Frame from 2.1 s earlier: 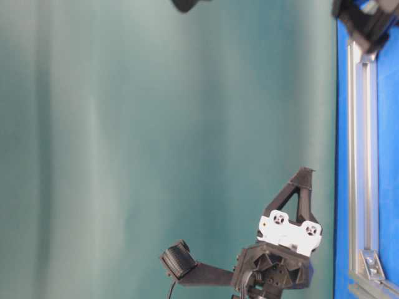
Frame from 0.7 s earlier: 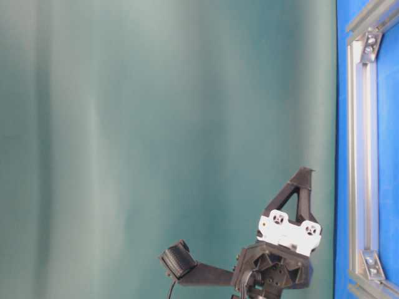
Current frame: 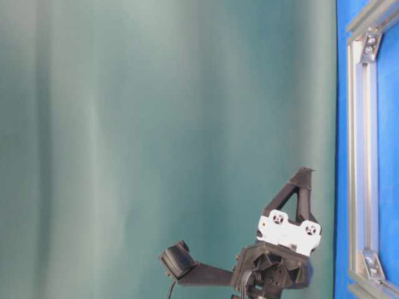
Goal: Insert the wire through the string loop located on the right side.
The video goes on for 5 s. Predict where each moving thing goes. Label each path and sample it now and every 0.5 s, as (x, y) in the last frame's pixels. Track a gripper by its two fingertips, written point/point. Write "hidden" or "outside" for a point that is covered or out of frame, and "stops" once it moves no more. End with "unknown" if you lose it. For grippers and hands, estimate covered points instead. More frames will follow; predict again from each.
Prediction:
robot's left gripper: (295, 175)/(295, 174) (296, 175)/(297, 174) (295, 175)/(296, 174) (295, 175)/(295, 174) (295, 175)/(296, 174) (295, 175)/(296, 174) (295, 175)/(295, 174) (311, 161)/(312, 161) (362, 168)/(365, 169) (351, 144)/(353, 145) (334, 27)/(335, 25)

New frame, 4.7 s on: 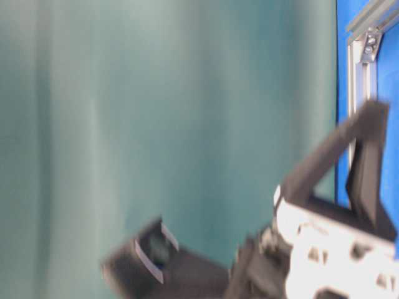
robot's left gripper: (346, 92)/(348, 92) (331, 16)/(333, 14) (336, 19)/(338, 17) (327, 31)/(352, 2) outside outside outside outside outside outside outside

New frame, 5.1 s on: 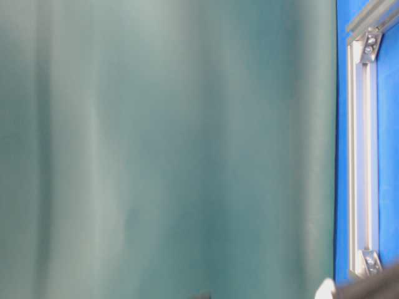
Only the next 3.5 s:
robot's right gripper: outside outside outside outside outside/(388, 8) outside outside outside

